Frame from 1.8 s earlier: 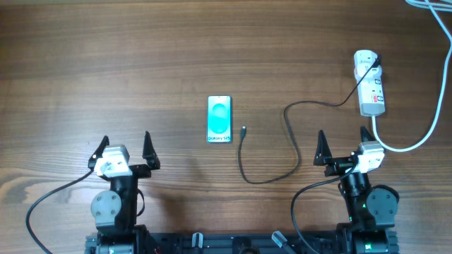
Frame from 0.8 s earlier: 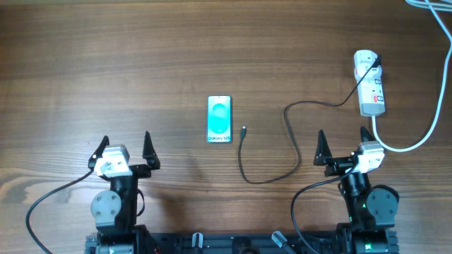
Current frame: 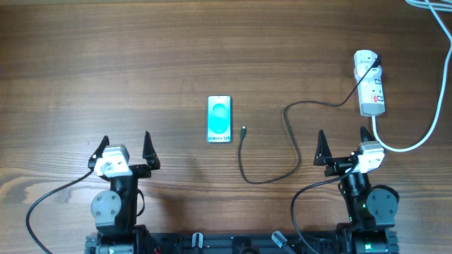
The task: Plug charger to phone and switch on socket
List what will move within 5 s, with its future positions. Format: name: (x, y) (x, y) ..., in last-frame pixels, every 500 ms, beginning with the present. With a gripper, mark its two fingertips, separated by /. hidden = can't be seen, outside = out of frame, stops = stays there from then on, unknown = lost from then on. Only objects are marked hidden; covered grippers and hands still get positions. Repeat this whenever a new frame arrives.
robot's left gripper: (108, 137)/(147, 133) (136, 133)/(168, 138) (134, 121)/(164, 130) (135, 109)/(166, 92) (179, 127)/(215, 119) (194, 110)/(227, 102) (208, 114)/(240, 111) (207, 116)/(239, 115) (206, 116)/(238, 116) stops

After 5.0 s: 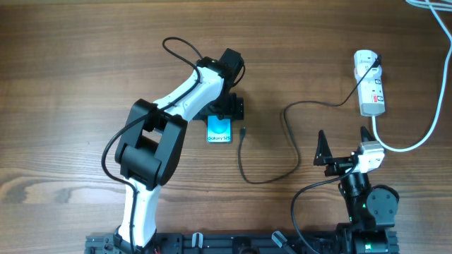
blue-screen smartphone: (219, 119) (219, 119) (219, 119) (219, 119) (221, 119) (240, 109) (244, 89) (246, 81) (229, 70) (229, 73) (229, 75)
robot's left gripper: (205, 118)/(236, 118) (205, 118)/(236, 118) (207, 119)/(233, 118) (209, 119)/(230, 119) (212, 118)/(232, 117) (232, 112)/(251, 104) (241, 95)/(250, 77) (244, 89)/(248, 66) (228, 79)/(230, 55) (228, 82)/(230, 57) (227, 87)/(229, 60)

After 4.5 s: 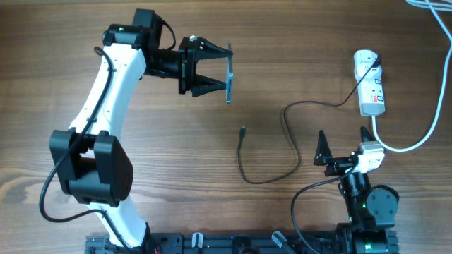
robot's right gripper: (321, 131)/(360, 127) (321, 131)/(360, 127) (321, 131)/(360, 127) (321, 131)/(360, 127) (321, 131)/(360, 127) (321, 131)/(360, 127) (321, 131)/(360, 127) (315, 133)/(338, 129) (321, 138)/(344, 127) (311, 123)/(334, 117) (322, 115)/(357, 119)

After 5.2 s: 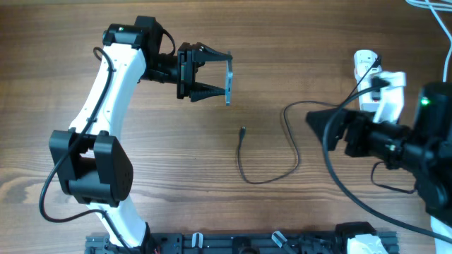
robot's left gripper: (227, 88)/(229, 61) (227, 88)/(229, 61) (227, 88)/(229, 61) (227, 88)/(229, 61) (227, 88)/(229, 61) (227, 87)/(229, 61) (227, 88)/(229, 61) (227, 88)/(229, 61) (227, 88)/(229, 61) (227, 87)/(229, 60) (226, 93)/(228, 50)
robot's right gripper: (308, 116)/(340, 118) (251, 131)/(295, 124) (204, 107)/(251, 99) (214, 88)/(246, 88) (221, 83)/(238, 83) (218, 81)/(234, 82) (218, 79)/(234, 79) (219, 79)/(233, 79) (220, 77)/(232, 77) (225, 76)/(230, 76) (227, 75)/(228, 76)

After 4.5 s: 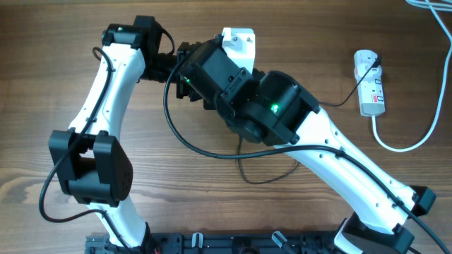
blue-screen smartphone: hidden hidden (230, 72) hidden hidden hidden hidden (226, 71) (226, 70) (222, 70) (216, 67)
robot's left gripper: (227, 87)/(229, 60) (226, 93)/(228, 50) (227, 88)/(228, 55) (227, 82)/(228, 62) (226, 78)/(227, 64) (225, 75)/(225, 65) (227, 71)/(227, 71) (228, 70)/(228, 69) (228, 66)/(228, 66) (227, 71)/(227, 70) (217, 66)/(217, 65)
robot's right gripper: (225, 76)/(230, 76) (227, 75)/(228, 76) (235, 70)/(236, 71) (230, 74)/(231, 75) (227, 71)/(227, 72) (225, 69)/(227, 71) (217, 49)/(235, 85) (289, 45)/(319, 84) (286, 84)/(334, 98) (276, 97)/(324, 108) (264, 104)/(311, 110)

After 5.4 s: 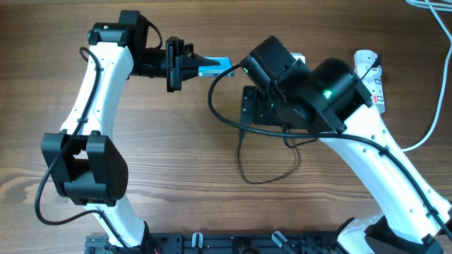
blue-screen smartphone: (215, 66) (198, 60) (180, 57) (167, 70) (154, 82) (138, 85) stops
robot's left gripper: (217, 66)/(217, 65) (213, 63)/(213, 63) (177, 56)/(177, 56) (154, 75)/(154, 74) (149, 81)/(149, 81) (133, 84)/(133, 83) stops
robot's right gripper: (251, 108)/(296, 112) (258, 107)/(299, 107) (248, 126)/(277, 125) (236, 141)/(263, 139) (237, 138)/(258, 139) (236, 134)/(252, 137) (240, 141)/(252, 143) (240, 139)/(248, 141) (239, 139)/(246, 140) (241, 141)/(246, 142) (242, 142)/(247, 143)

